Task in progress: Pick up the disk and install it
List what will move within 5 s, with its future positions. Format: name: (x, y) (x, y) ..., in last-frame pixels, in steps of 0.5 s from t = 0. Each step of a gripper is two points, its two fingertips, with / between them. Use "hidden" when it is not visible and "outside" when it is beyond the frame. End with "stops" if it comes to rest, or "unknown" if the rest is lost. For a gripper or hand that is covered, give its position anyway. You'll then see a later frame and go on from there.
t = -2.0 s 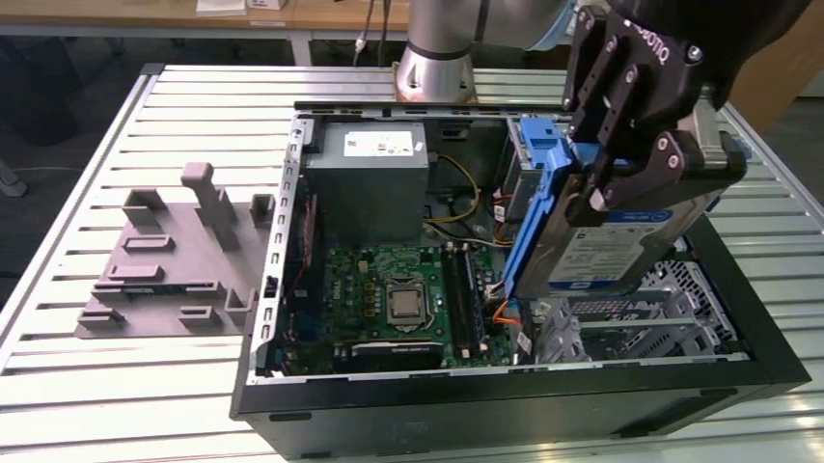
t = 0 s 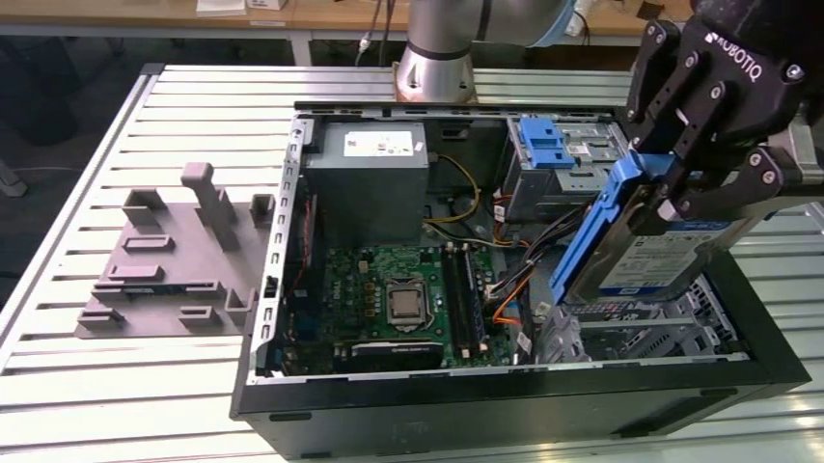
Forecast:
hard disk in blue caddy: (662, 231) (663, 231) (664, 231) (666, 232) (675, 233) (680, 236) (683, 239) (685, 241) (684, 243) (681, 246) (678, 251)
black Robotiq gripper: (646, 229)/(641, 207) (647, 229)/(642, 207) (648, 229)/(643, 207) (651, 229)/(646, 208) (661, 232)/(655, 210) (666, 235)/(661, 213) (669, 238)/(664, 217) (671, 241)/(666, 219) (671, 243)/(666, 221) (668, 248)/(663, 226) (666, 253)/(661, 231)

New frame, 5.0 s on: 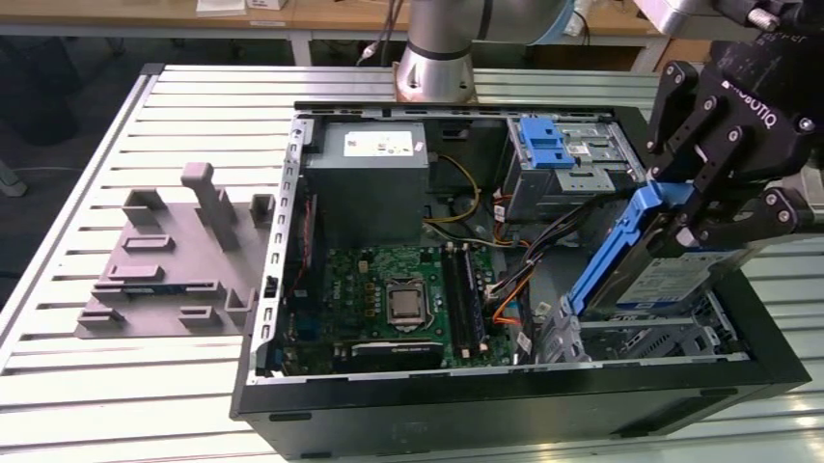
hard disk in blue caddy: (678, 251) (675, 255) (672, 259) (669, 263) (666, 267) (664, 270) (662, 273) (661, 274) (658, 277) (656, 279) (653, 282)
black Robotiq gripper: (666, 253)/(661, 231) (662, 257)/(657, 236) (660, 262)/(654, 240) (657, 266)/(652, 244) (655, 270)/(649, 249) (653, 274)/(648, 252) (651, 277)/(646, 255) (650, 278)/(645, 256) (647, 280)/(642, 258) (645, 281)/(640, 259) (642, 284)/(637, 262)

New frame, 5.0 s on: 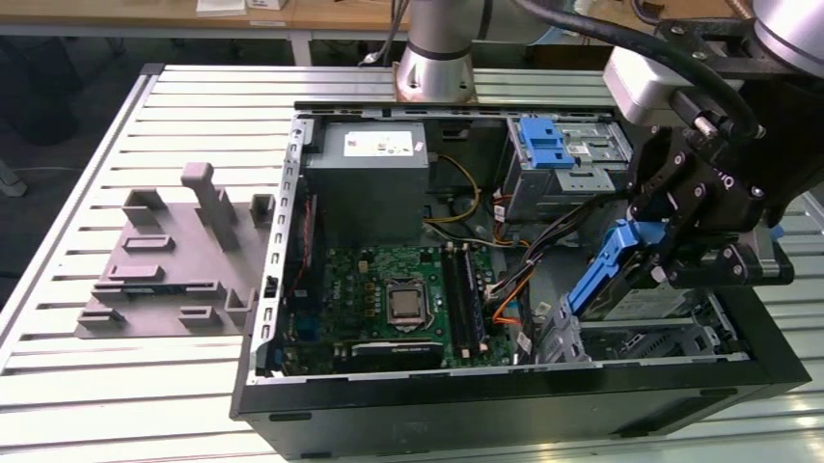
hard disk in blue caddy: (653, 282) (650, 284) (647, 287) (644, 291) (641, 294) (637, 297) (632, 303) (626, 311) (619, 319) (613, 327) (613, 327)
black Robotiq gripper: (642, 284)/(637, 262) (640, 287)/(635, 265) (637, 291)/(632, 269) (634, 295)/(629, 273) (631, 298)/(626, 277) (628, 302)/(623, 280) (627, 305)/(622, 282) stops

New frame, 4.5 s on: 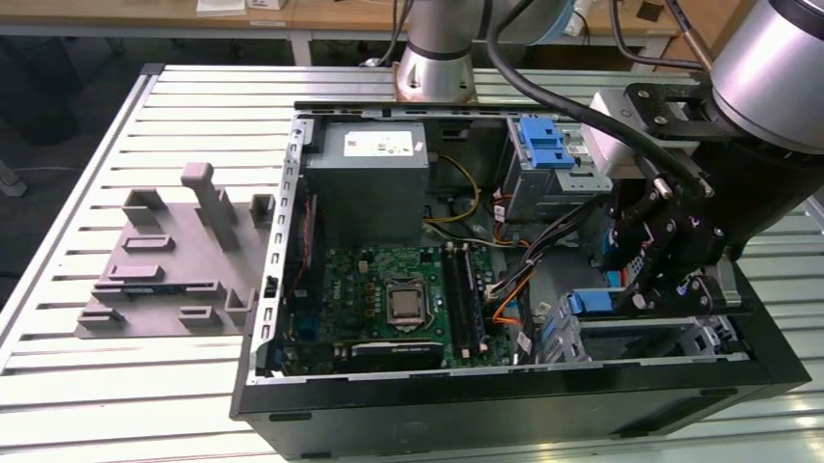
black Robotiq gripper: (626, 311)/(621, 286) (623, 306)/(619, 286) (621, 300)/(617, 286) (618, 295)/(615, 287) (618, 295)/(615, 287) (620, 295)/(618, 287) (624, 295)/(622, 287) (633, 293)/(630, 286) (641, 293)/(639, 285) (649, 291)/(646, 283) (654, 285)/(652, 278)

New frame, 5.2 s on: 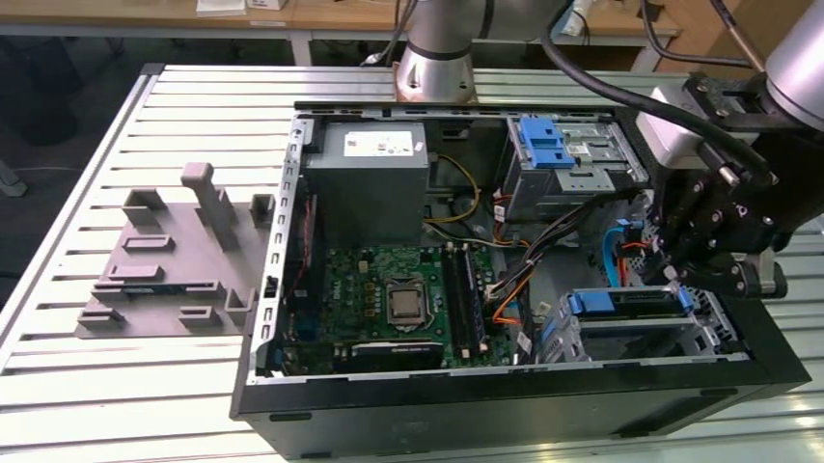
black Robotiq gripper: (657, 283)/(654, 275) (658, 277)/(656, 270) (659, 272)/(657, 264) (659, 266)/(657, 258) (659, 260)/(657, 253) stops

